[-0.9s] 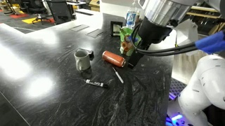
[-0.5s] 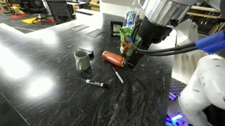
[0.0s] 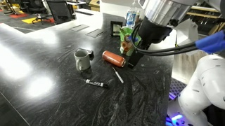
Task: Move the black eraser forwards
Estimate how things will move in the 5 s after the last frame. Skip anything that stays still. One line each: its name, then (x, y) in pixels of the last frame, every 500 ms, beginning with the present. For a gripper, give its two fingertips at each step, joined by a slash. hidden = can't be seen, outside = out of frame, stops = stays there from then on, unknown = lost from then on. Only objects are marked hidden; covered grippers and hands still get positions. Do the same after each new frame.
gripper: (138, 53)/(130, 65) (134, 51)/(127, 63) (125, 44)/(119, 54) (122, 43)/(116, 52) (119, 41)/(115, 49) (109, 40)/(104, 48) (100, 42)/(95, 49) (97, 44)/(92, 51) (97, 45)/(93, 52) (94, 47)/(91, 53) (93, 48)/(89, 54)

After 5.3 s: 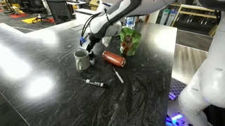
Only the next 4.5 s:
black eraser: (86, 54) (86, 53) (84, 50) (85, 48) (89, 45) (95, 53) (103, 69) (111, 81) (116, 89) (120, 93)
gripper: (91, 48)/(88, 55) (89, 51)/(87, 56) (88, 51)/(86, 55) (88, 46)/(85, 49) (93, 45)/(90, 49) (99, 51)/(97, 57) (106, 67)/(107, 74) (109, 79)/(115, 85) (112, 87)/(120, 92) (112, 84)/(125, 92)

